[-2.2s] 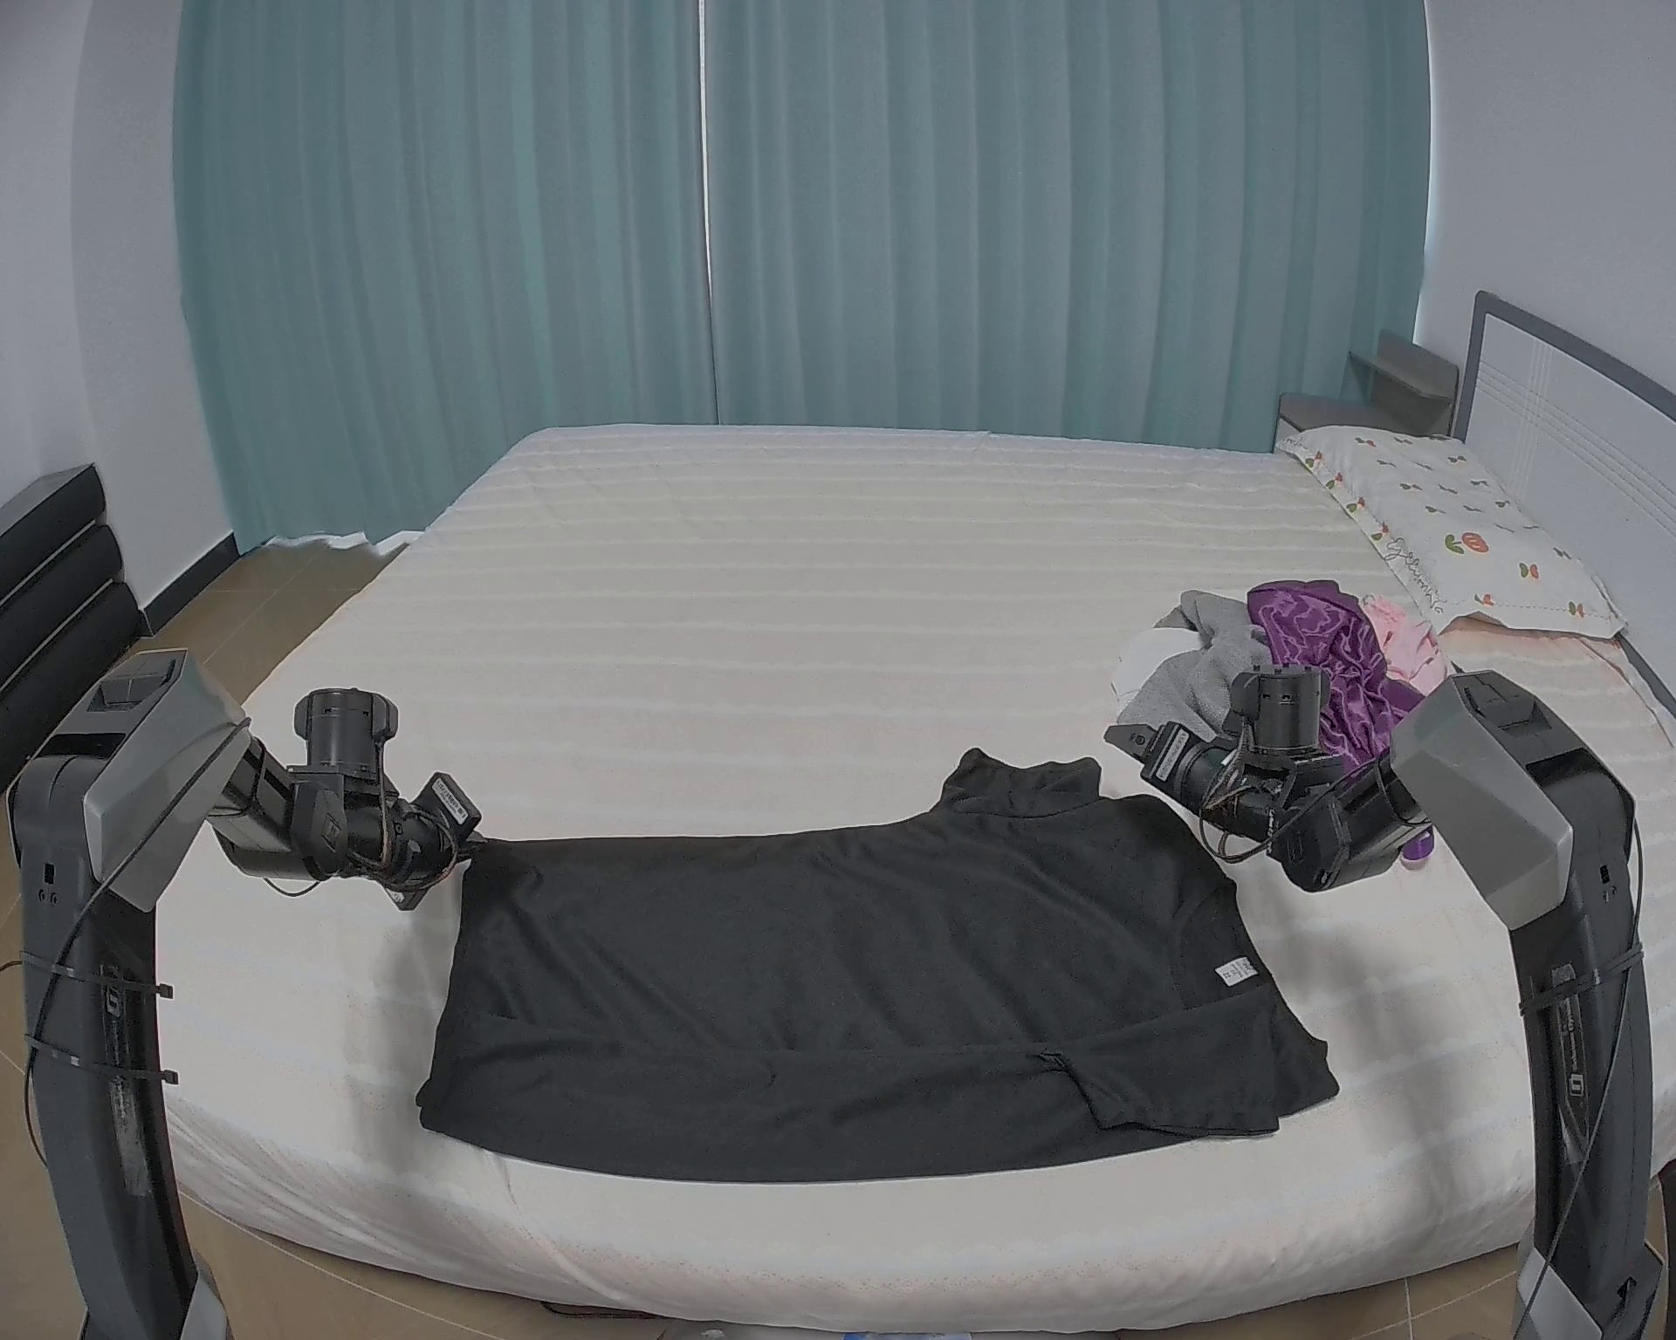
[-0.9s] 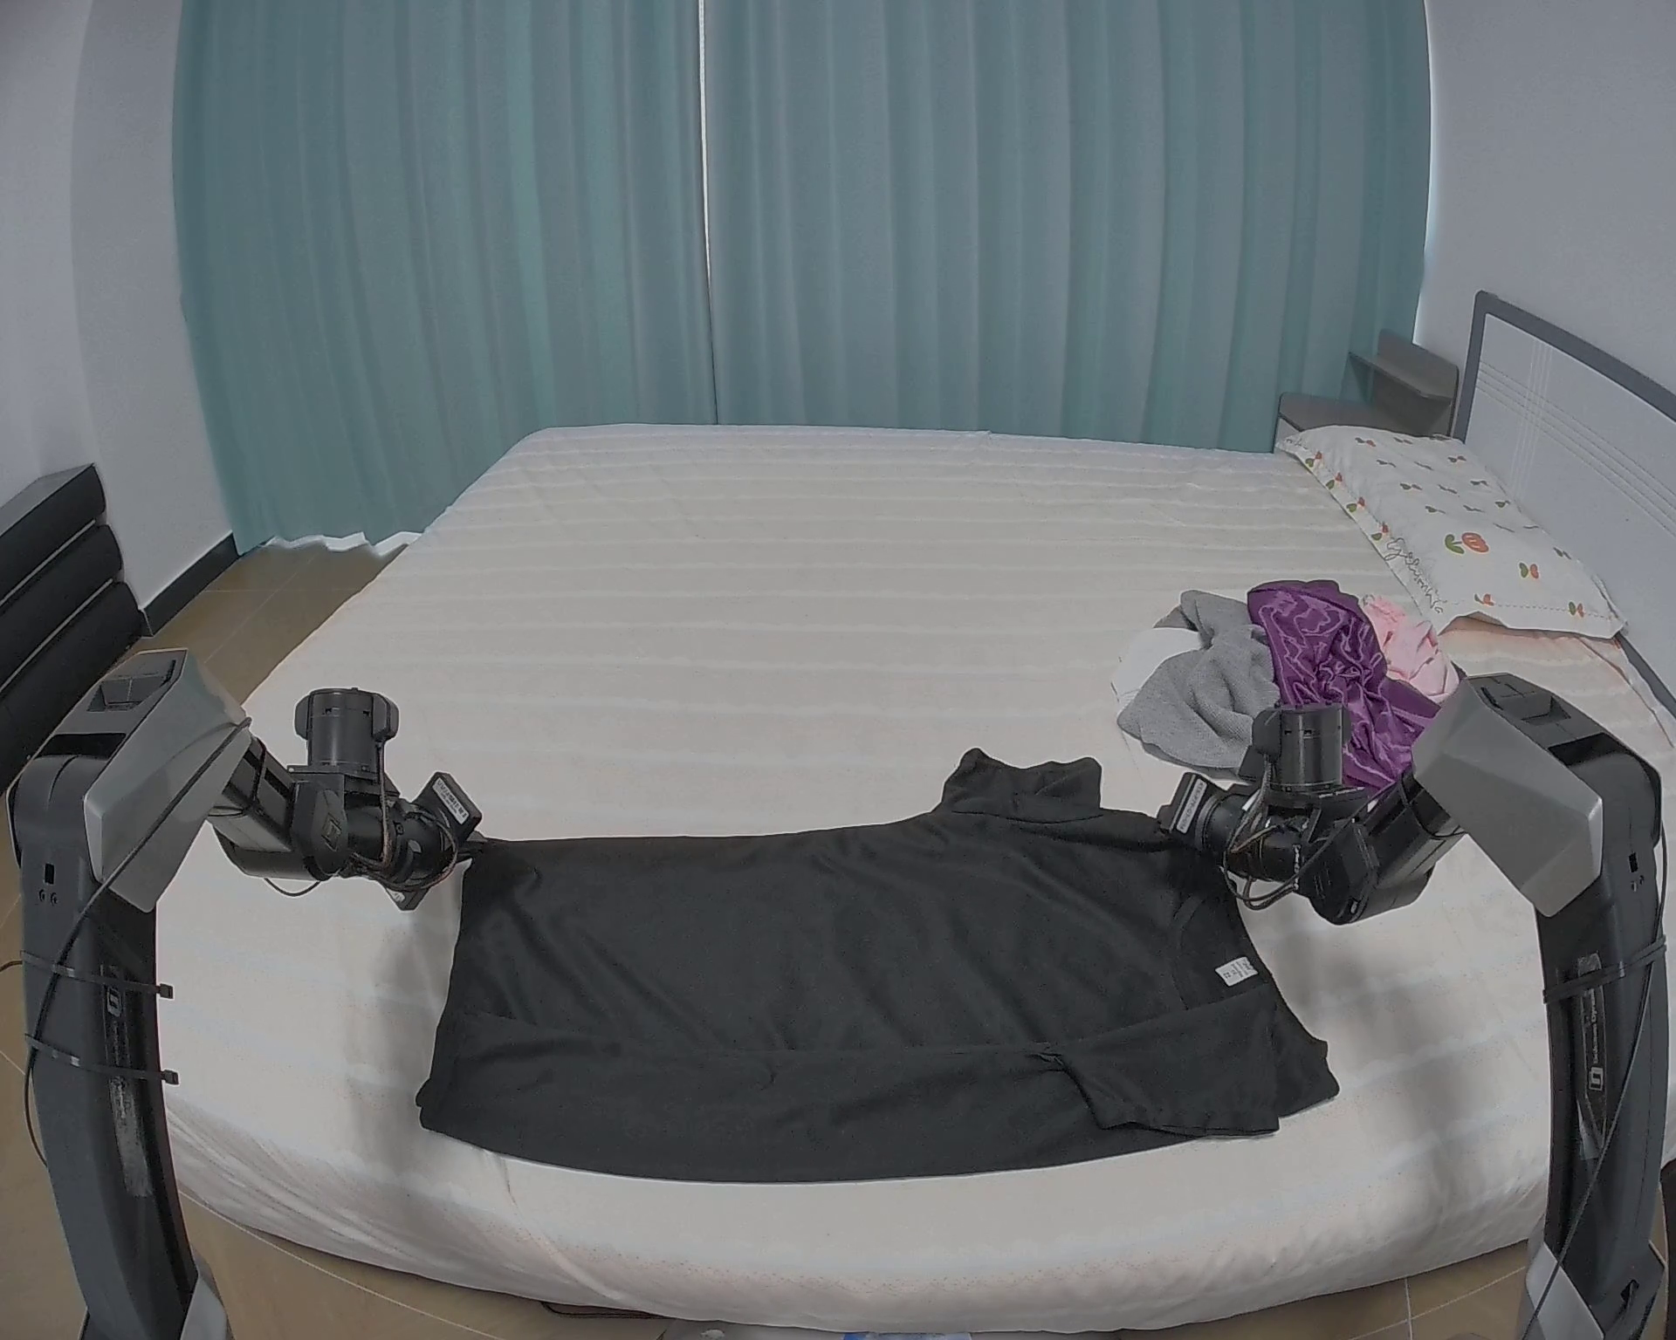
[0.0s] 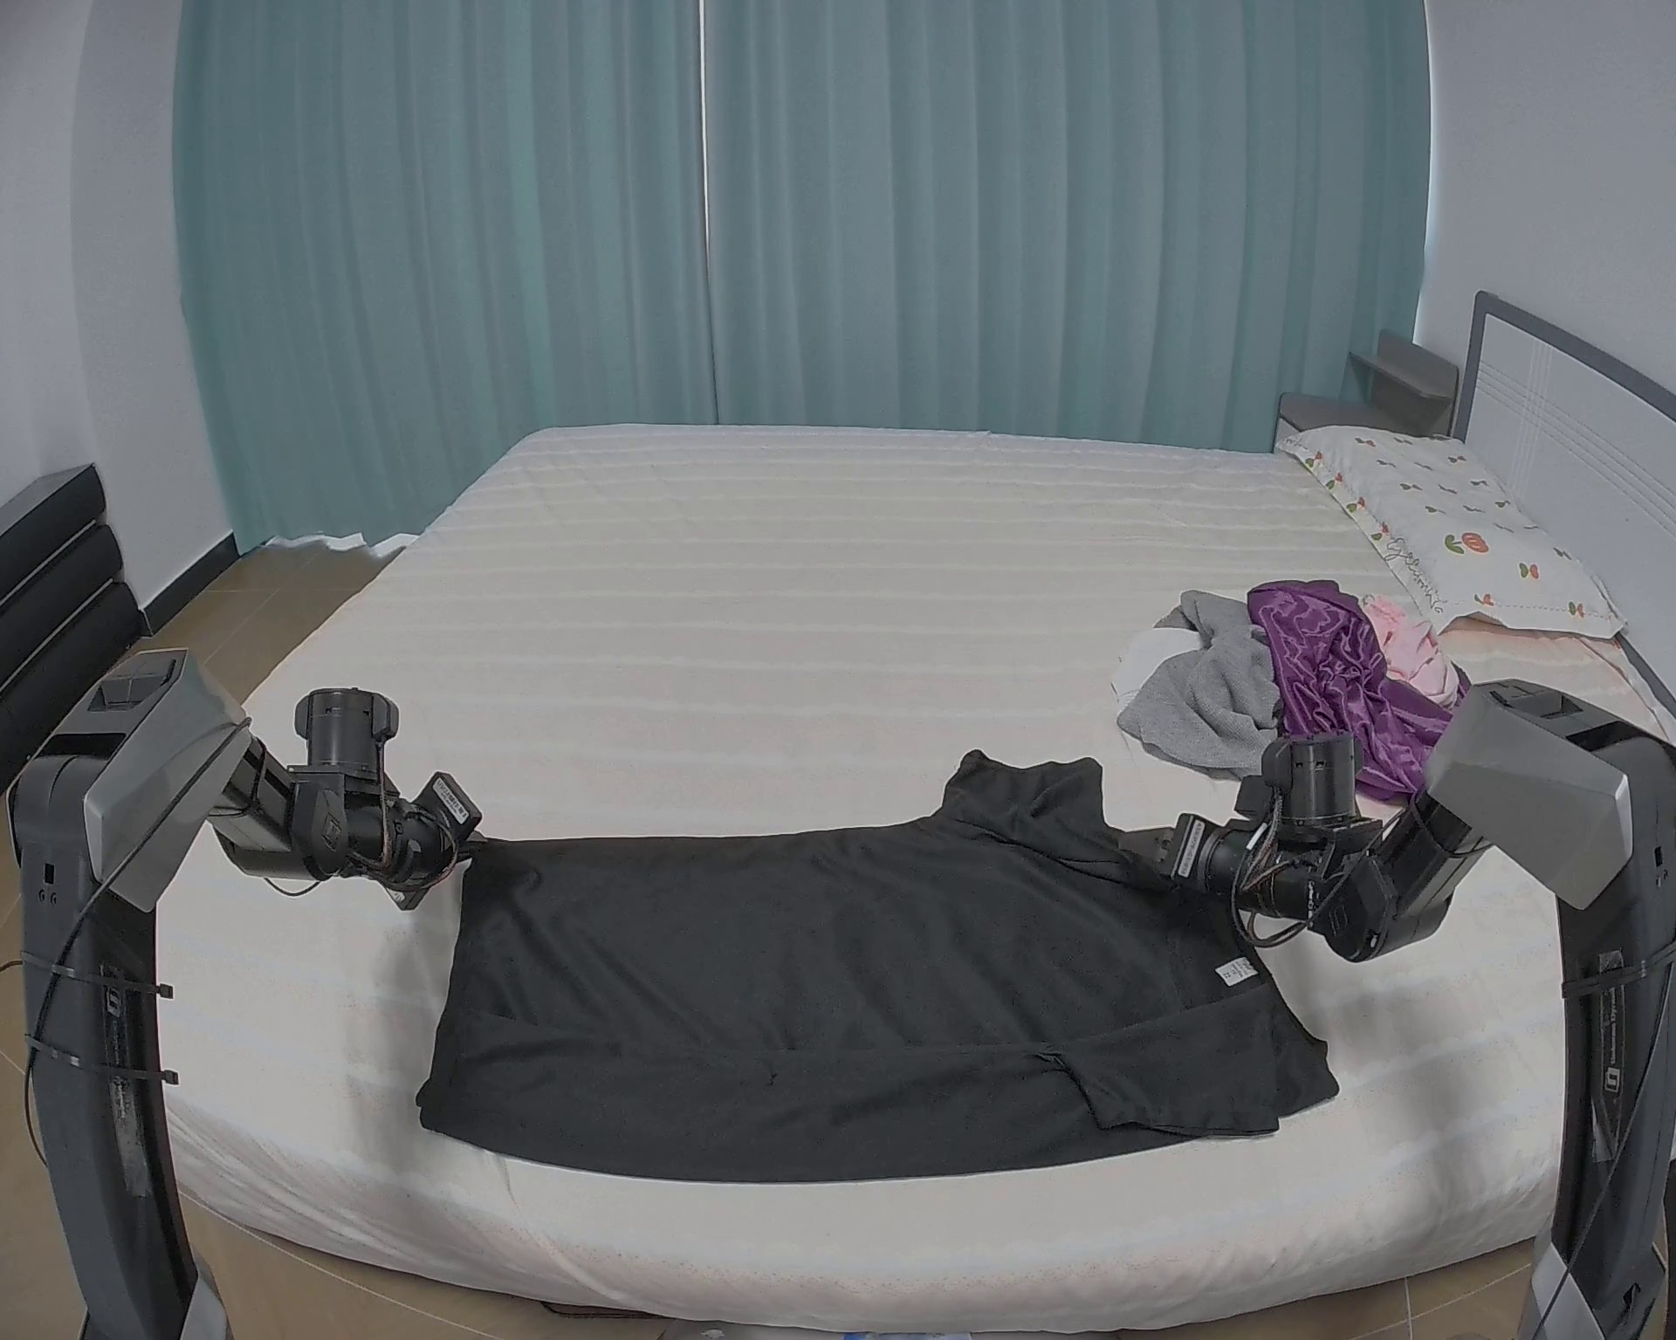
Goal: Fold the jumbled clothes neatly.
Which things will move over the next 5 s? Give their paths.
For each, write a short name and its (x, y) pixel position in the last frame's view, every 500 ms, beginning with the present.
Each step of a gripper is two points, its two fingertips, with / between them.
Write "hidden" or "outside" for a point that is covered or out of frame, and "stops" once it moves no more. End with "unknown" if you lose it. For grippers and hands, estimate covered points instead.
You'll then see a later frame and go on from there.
black long-sleeved shirt: (877, 987) (877, 987) (877, 987) (875, 982) (872, 968) (867, 955) (867, 955) (870, 977) (874, 997) (880, 1015) (885, 1034)
robot's left gripper: (478, 845)/(481, 840) (477, 845)/(481, 841) (478, 845)/(481, 841) (477, 841)/(480, 836) (465, 799)/(468, 794) (447, 777)/(450, 772) (450, 777)/(453, 772) (449, 822)/(452, 817) (437, 870)/(440, 865) (438, 947)/(442, 943) (434, 982)/(438, 978)
robot's right gripper: (1127, 843)/(1182, 867) (1099, 802)/(1171, 846) (1093, 829)/(1145, 860) (1132, 828)/(1136, 831) (1188, 761)/(1192, 764) (1187, 742)/(1192, 745) (1190, 743)/(1194, 746) (1194, 781)/(1198, 784) (1221, 831)/(1225, 834) (1232, 920)/(1236, 922) (1243, 940)/(1247, 942)

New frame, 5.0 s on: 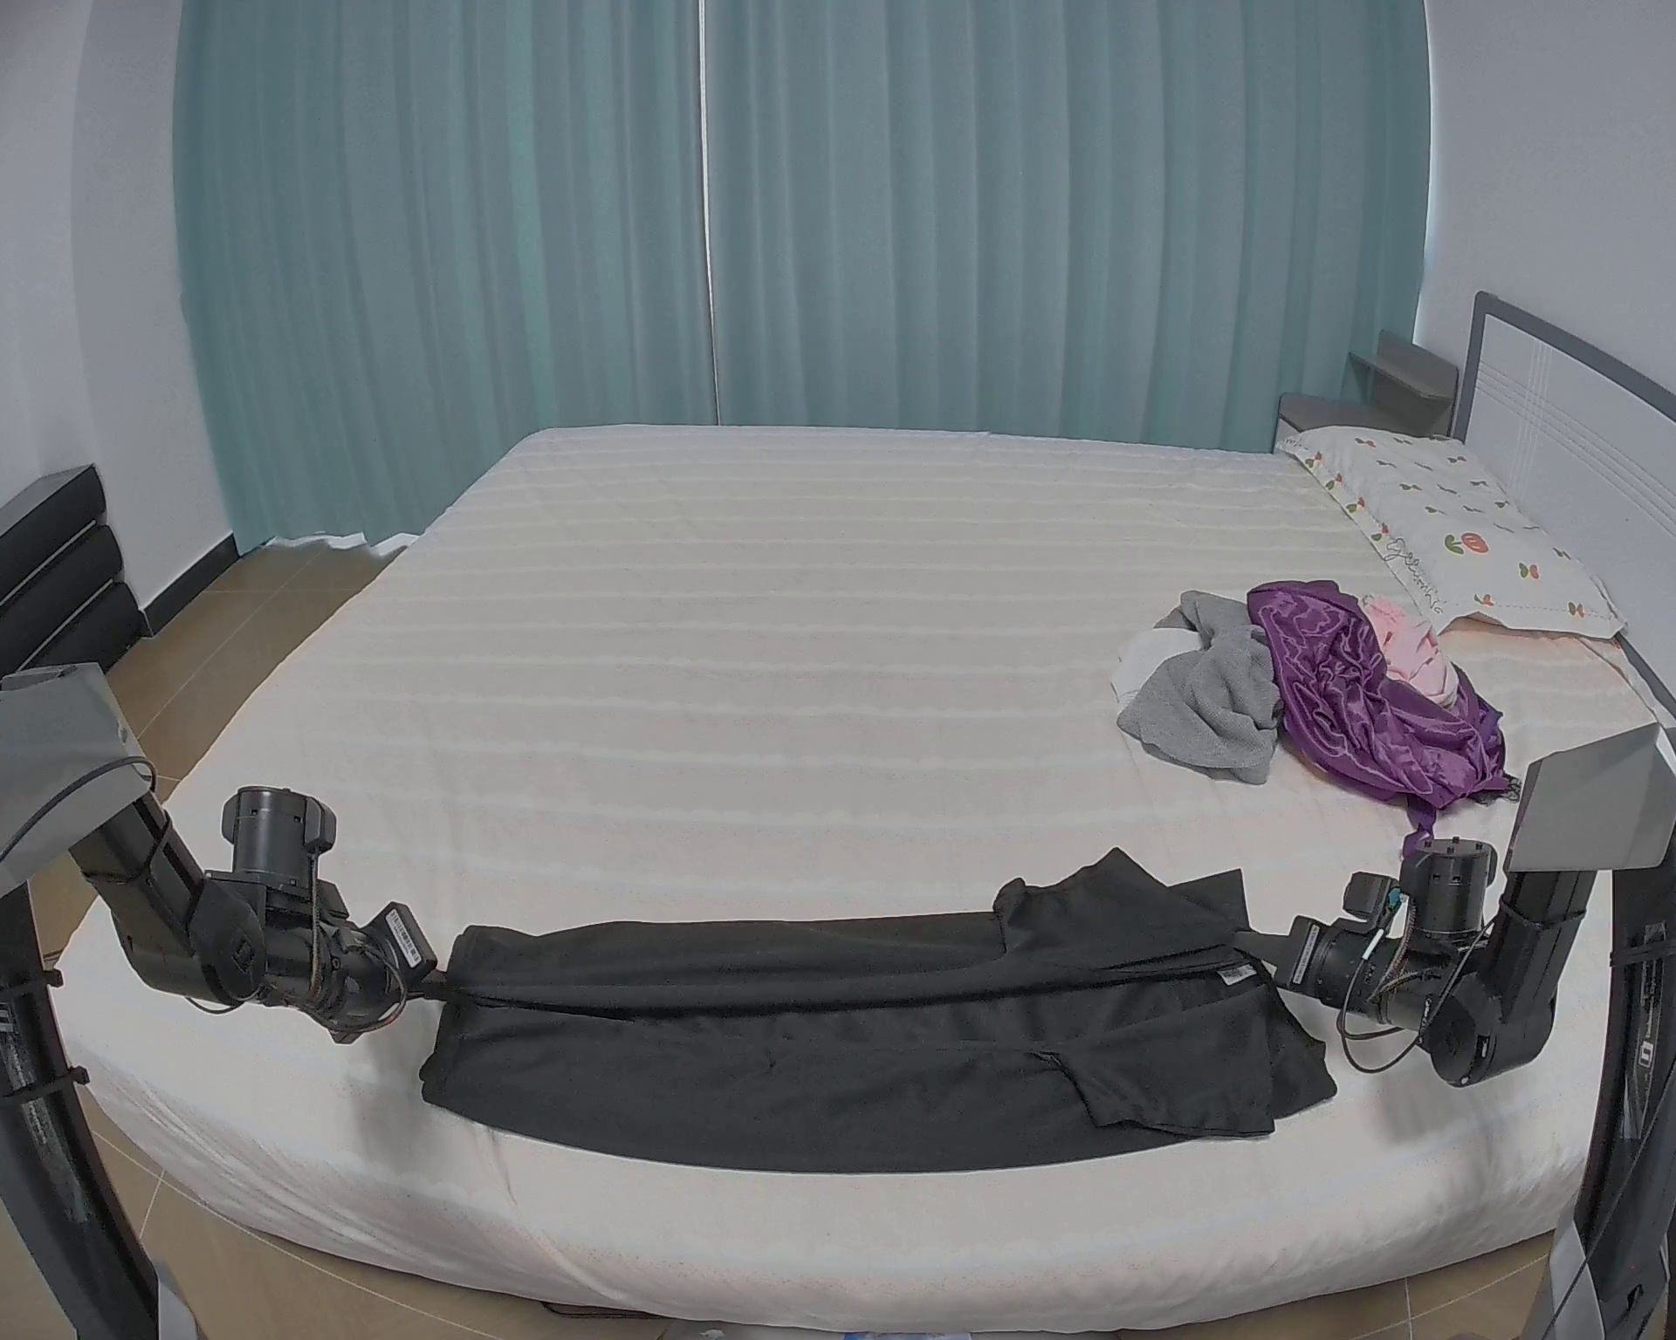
robot's left gripper: (434, 982)/(438, 978) (430, 985)/(434, 981) (406, 1030)/(472, 973) (422, 951)/(489, 873) (449, 951)/(509, 887) (473, 921)/(477, 916) (463, 914)/(467, 909) (458, 908)/(462, 903) (458, 911)/(461, 906) (445, 931)/(474, 886) (400, 953)/(458, 858)
robot's right gripper: (1243, 940)/(1247, 942) (1250, 952)/(1254, 953) (1219, 943)/(1277, 967) (1214, 854)/(1260, 907) (1212, 878)/(1257, 933) (1212, 884)/(1258, 939) (1222, 876)/(1272, 933) (1209, 868)/(1258, 921) (1237, 890)/(1240, 893) (1225, 864)/(1261, 907) (1271, 834)/(1312, 909)

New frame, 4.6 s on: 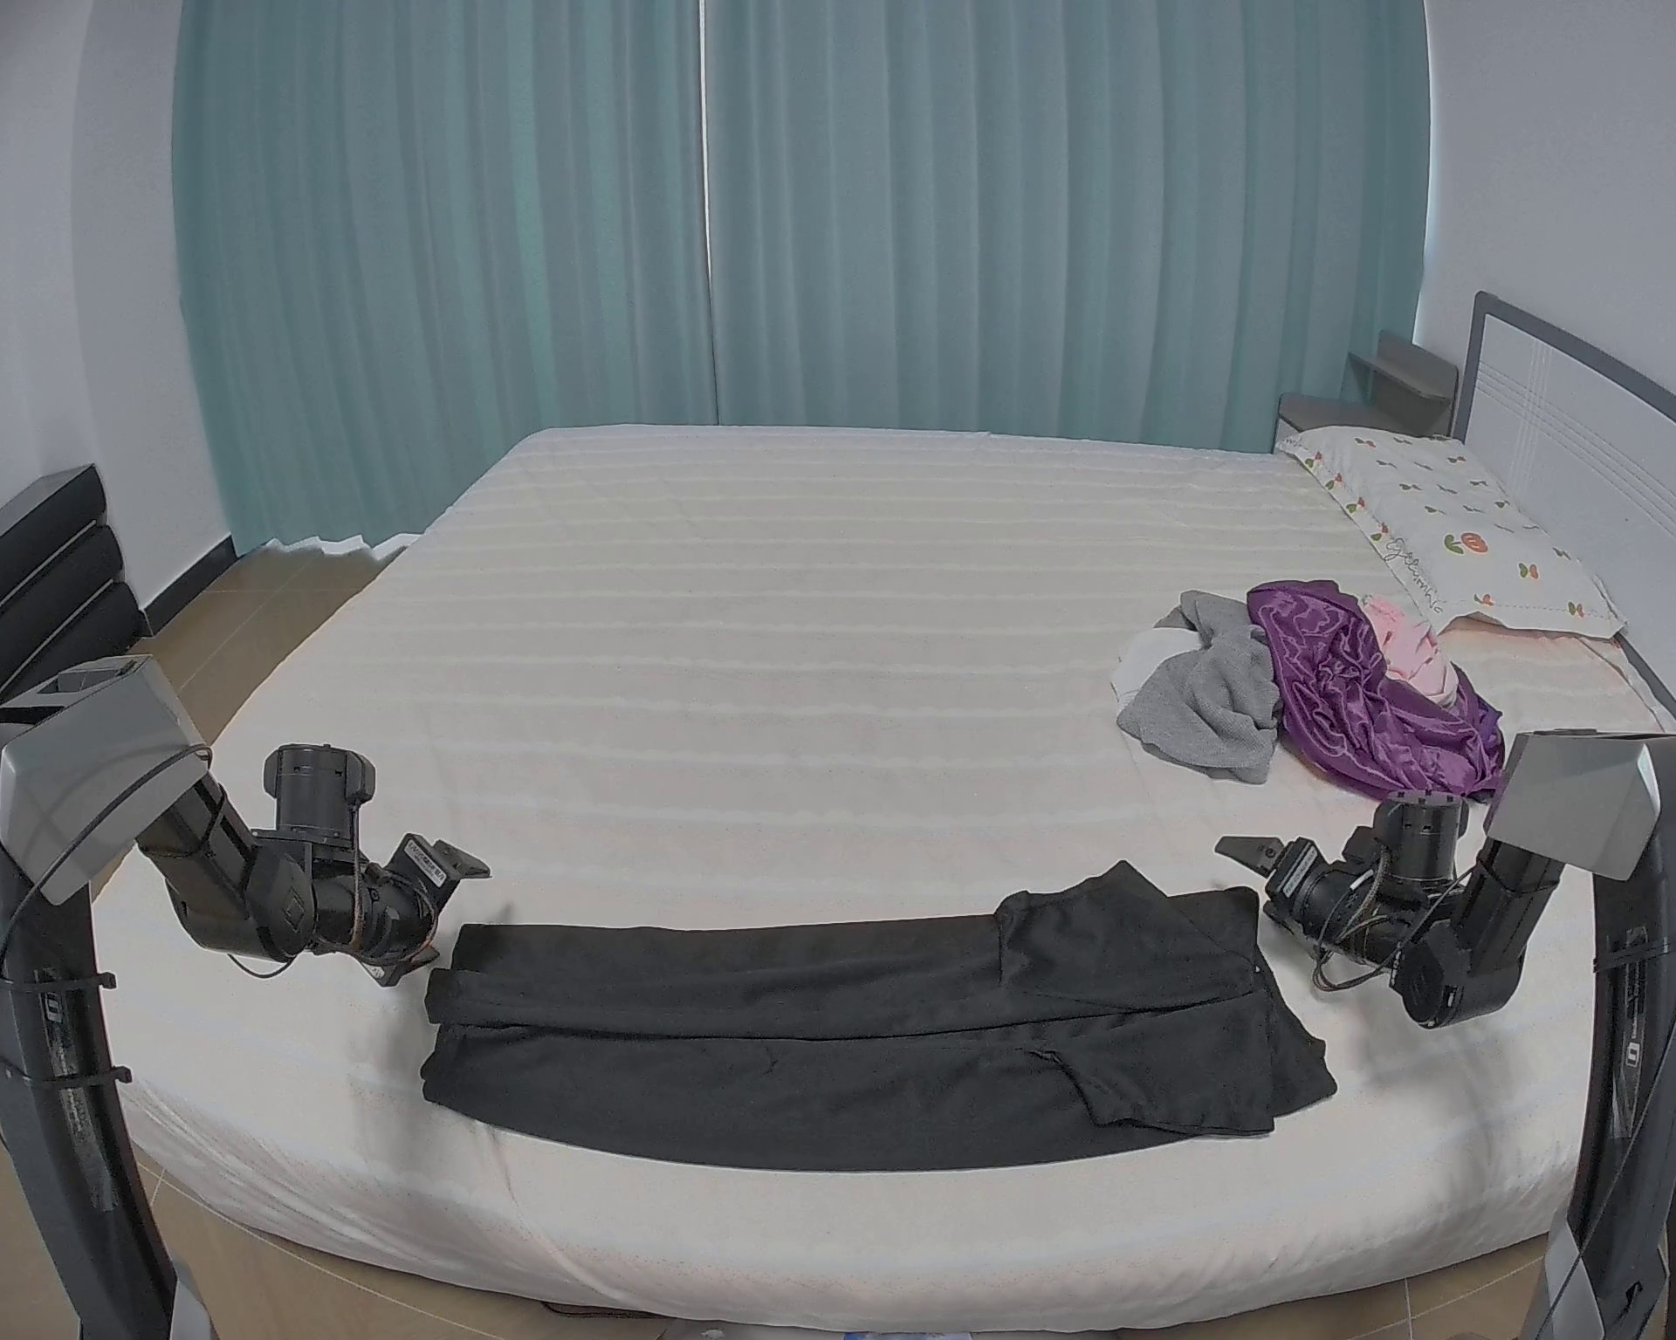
black long-sleeved shirt: (883, 1031) (884, 1002) (885, 973) (885, 955) (885, 955) (885, 955) (885, 955) (885, 955) (883, 951) (881, 965) (880, 981)
robot's left gripper: (434, 946)/(482, 871) (397, 965)/(455, 869) (418, 1036)/(482, 942) (438, 1049)/(508, 965) (465, 1012)/(502, 971) (457, 1012)/(461, 1007) (458, 1007)/(462, 1002) (460, 1006)/(464, 1002) (449, 990)/(452, 986) (431, 988)/(435, 983) (435, 1030)/(448, 1017)
robot's right gripper: (1226, 848)/(1270, 909) (1281, 845)/(1323, 921) (1292, 902)/(1334, 979) (1280, 934)/(1323, 1011) (1270, 945)/(1314, 1020) (1242, 977)/(1296, 1048) (1214, 983)/(1271, 1055) (1208, 990)/(1228, 1013) (1230, 999)/(1234, 1004) (1250, 1018)/(1255, 1022) (1246, 1053)/(1252, 1059)

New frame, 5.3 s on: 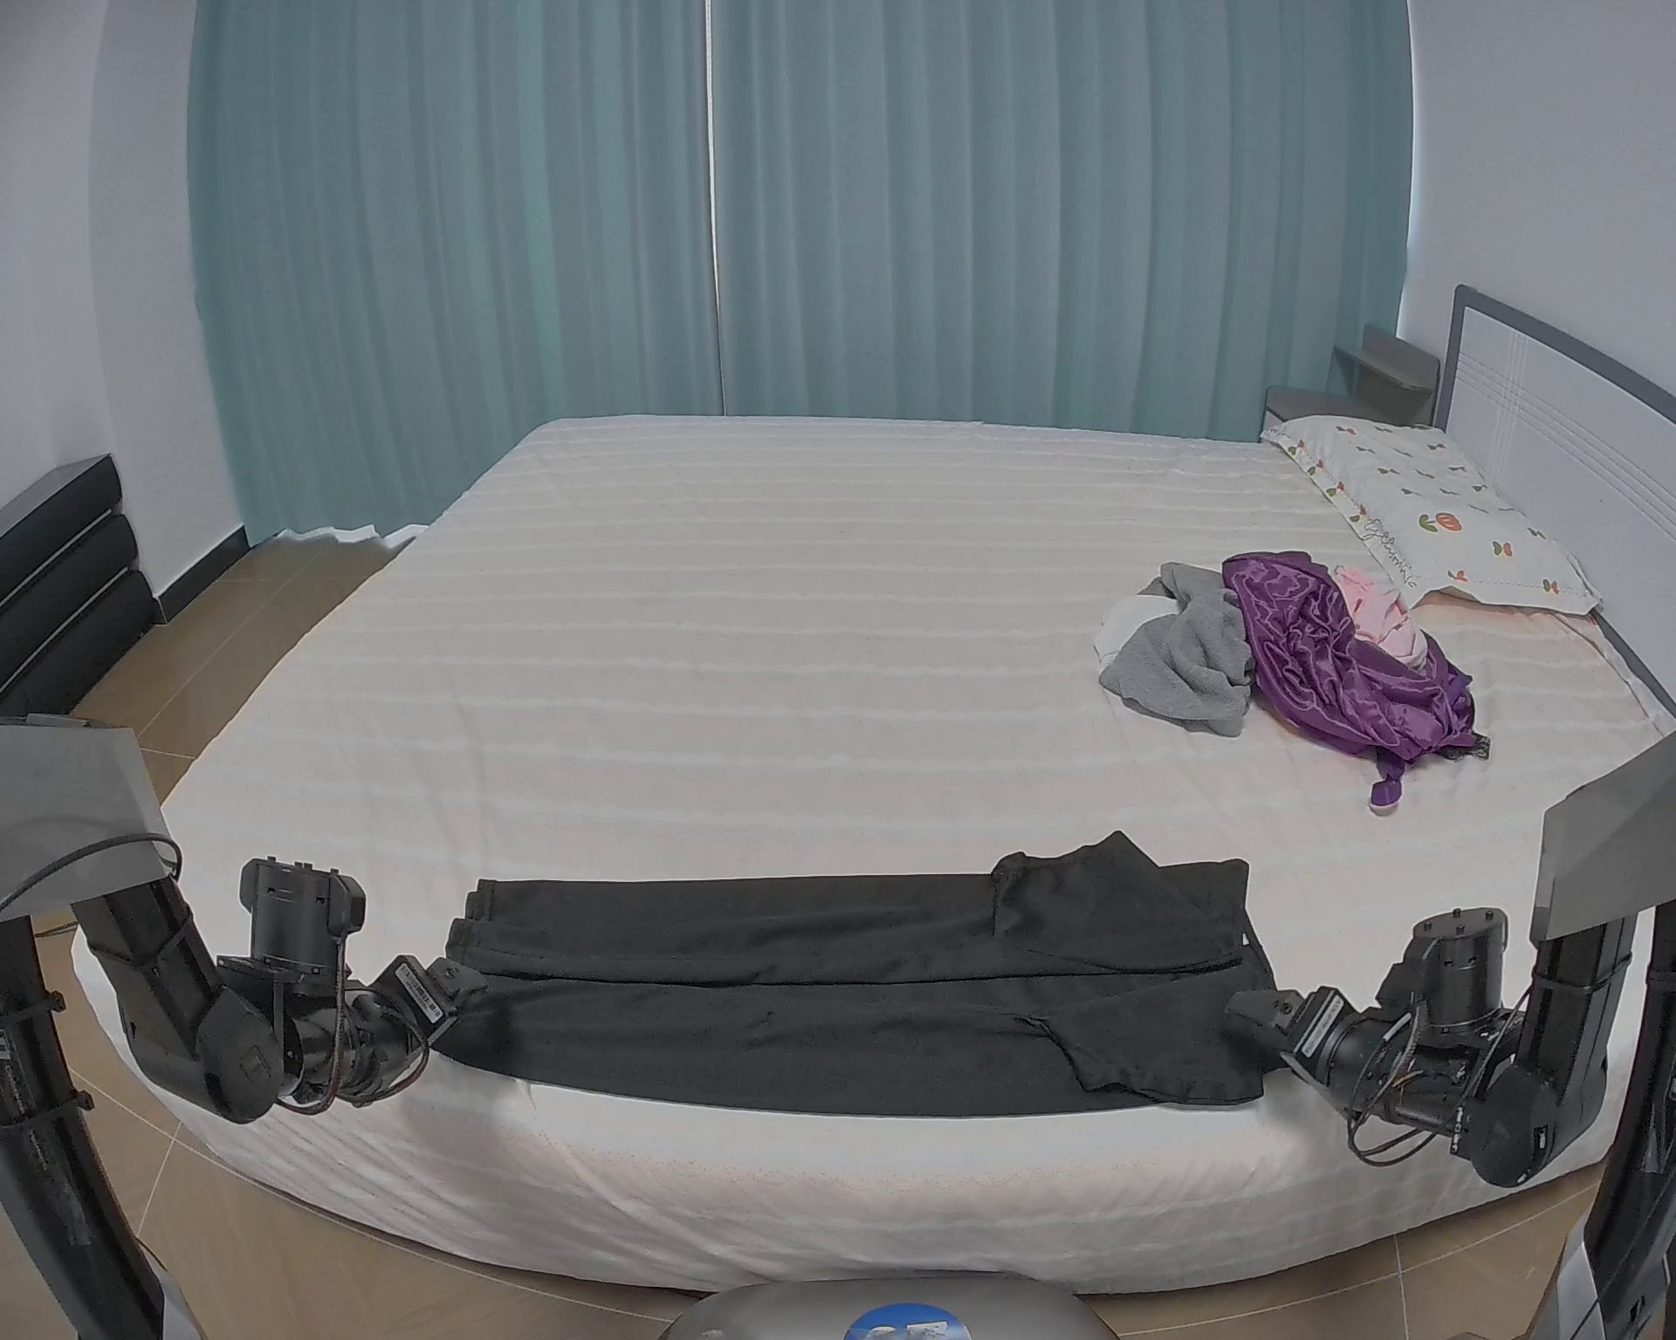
black long-sleeved shirt: (880, 989) (880, 991) (878, 1016) (877, 1041) stops
robot's left gripper: (403, 1058)/(478, 983) (380, 998)/(448, 912) (404, 994)/(469, 906) (417, 1006)/(484, 923) (421, 1020)/(482, 949) (443, 971)/(447, 966) stops
robot's right gripper: (1238, 1005)/(1299, 1067) (1324, 935)/(1382, 1000) (1321, 924)/(1378, 990) (1305, 932)/(1361, 999) (1298, 940)/(1355, 1006) (1244, 942)/(1304, 1008) (1193, 951)/(1260, 1019) (1192, 918)/(1259, 988) (1190, 938)/(1257, 1009) (1170, 945)/(1238, 1017) (1204, 982)/(1208, 986)

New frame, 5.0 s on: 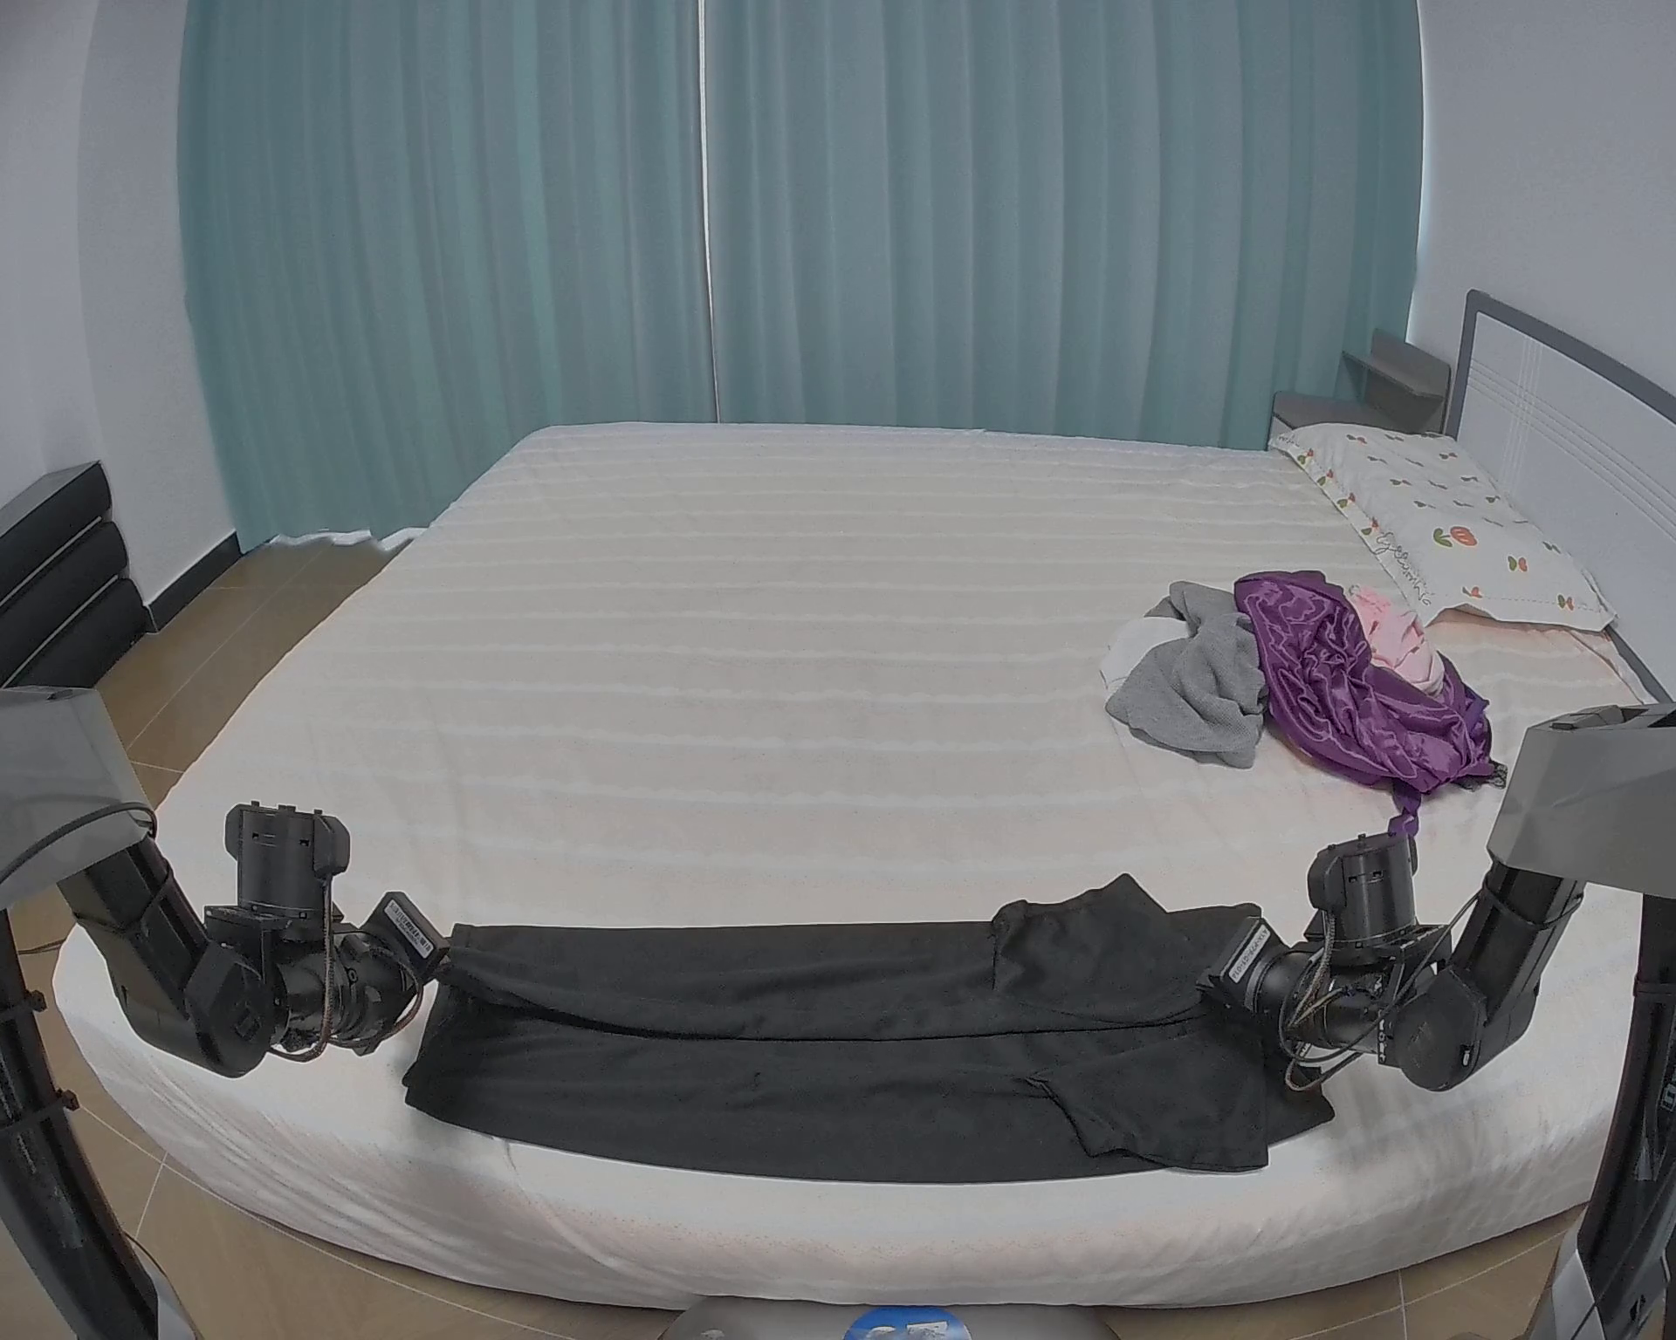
black long-sleeved shirt: (877, 1044) (872, 1024) (867, 1004) (864, 985) (864, 1002) (873, 1031) stops
robot's left gripper: (438, 963)/(441, 959) (431, 925)/(435, 920) (431, 860)/(435, 855) (430, 797)/(434, 792) (428, 825)/(431, 820) (422, 919)/(426, 915) (436, 987)/(441, 983) (397, 1011)/(472, 939) (413, 969)/(500, 916) (431, 1004)/(524, 977) (435, 1019)/(526, 992)
robot's right gripper: (1204, 982)/(1208, 986) (1215, 941)/(1218, 946) (1226, 831)/(1229, 836) (1217, 771)/(1220, 775) (1219, 816)/(1223, 820) (1225, 905)/(1229, 909) (1215, 987)/(1220, 990) (1193, 945)/(1258, 1007) (1242, 909)/(1291, 991) (1244, 923)/(1292, 1006) (1250, 938)/(1295, 1019)

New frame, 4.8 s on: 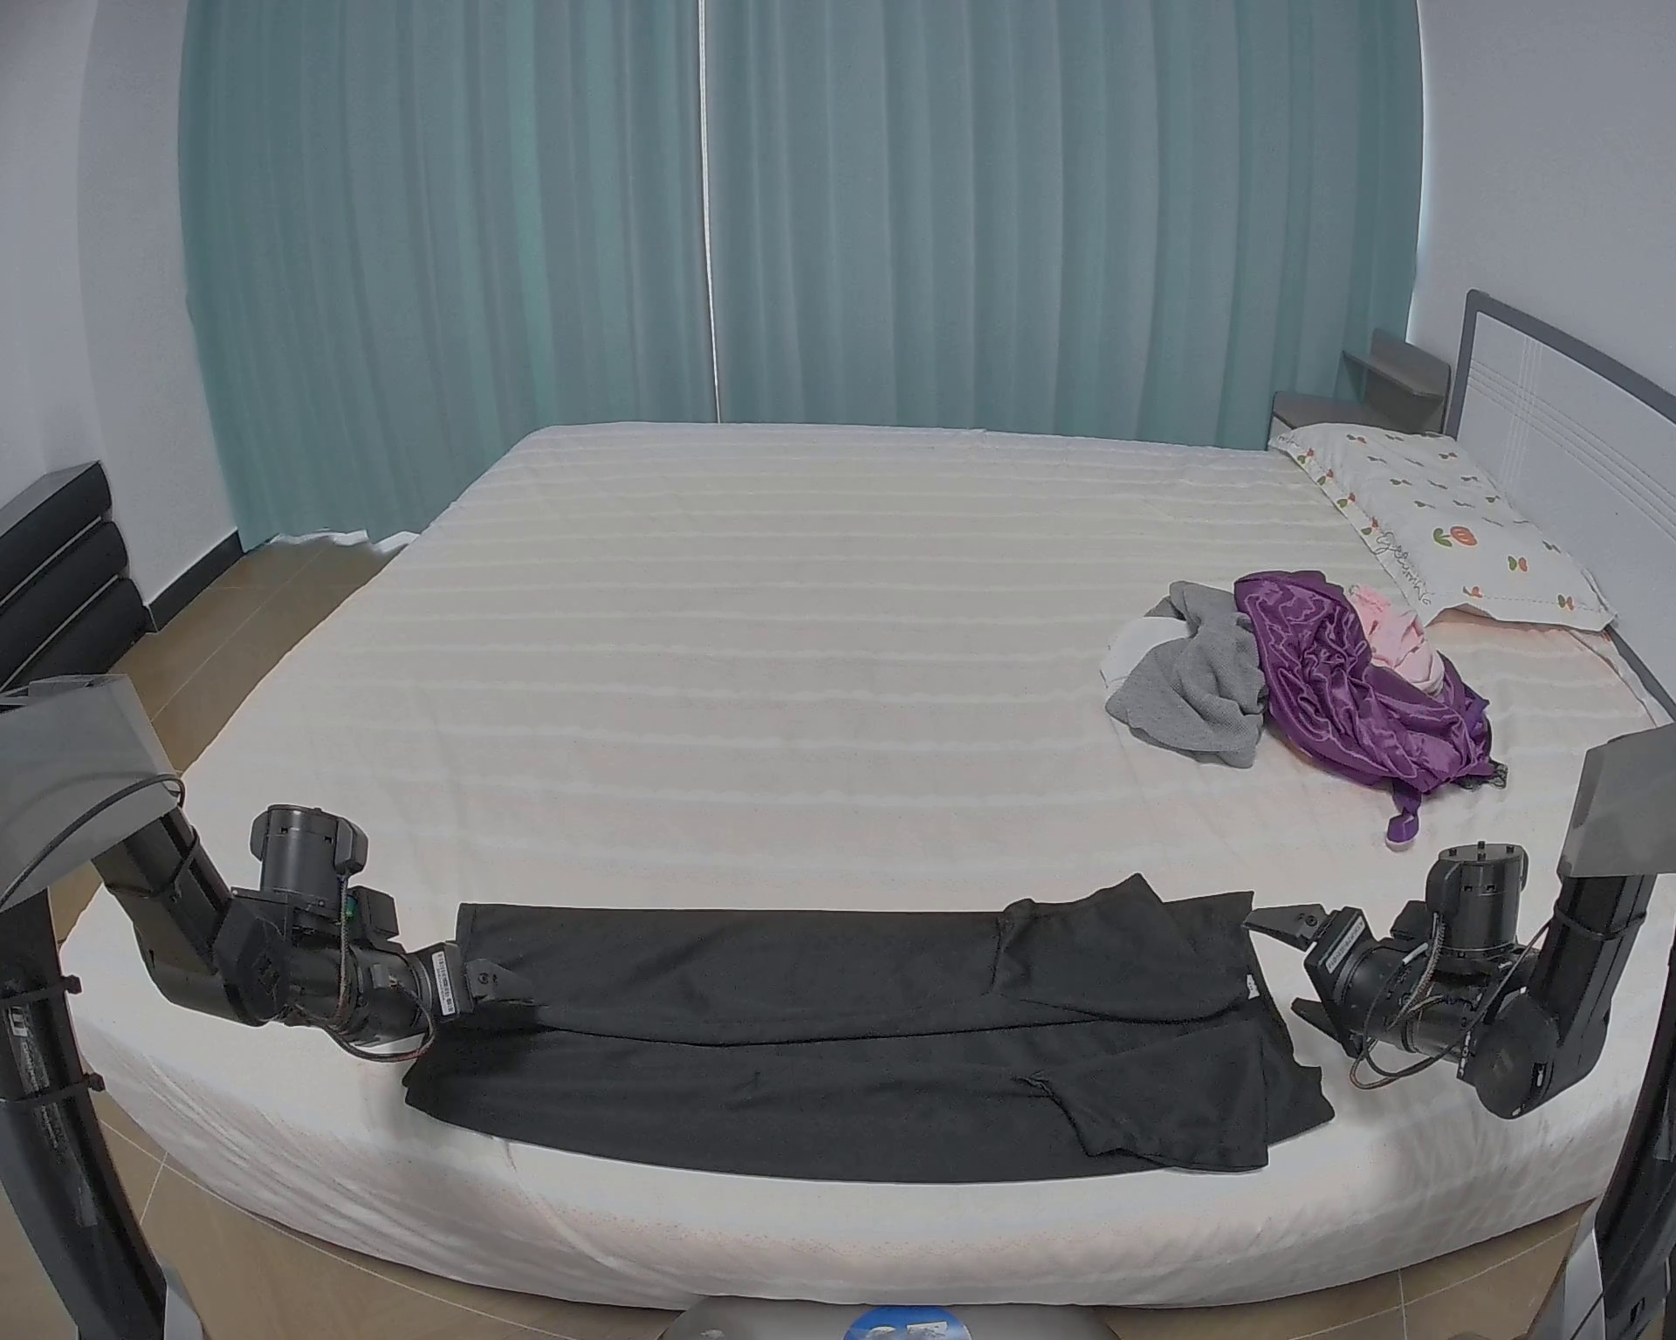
black long-sleeved shirt: (875, 1036) (875, 1036) (875, 1036) (875, 1036) (875, 1036) (877, 1036) (871, 1021) (862, 1002) (823, 996) (764, 998) (728, 1000)
robot's left gripper: (434, 1016)/(526, 989) (436, 1023)/(528, 997) (437, 1029)/(531, 1010) (448, 1018)/(542, 998) (491, 1020)/(500, 1018) (492, 1003)/(501, 1000) (494, 988)/(502, 985) (508, 974)/(517, 970) (538, 910)/(547, 904) (634, 884)/(645, 879) (722, 906)/(734, 902)
robot's right gripper: (1252, 922)/(1297, 1004) (1249, 948)/(1293, 1029) (1245, 954)/(1288, 1036) (1244, 954)/(1288, 1036) (1245, 953)/(1288, 1035) (1275, 922)/(1309, 1011) (1279, 918)/(1312, 1007) stops

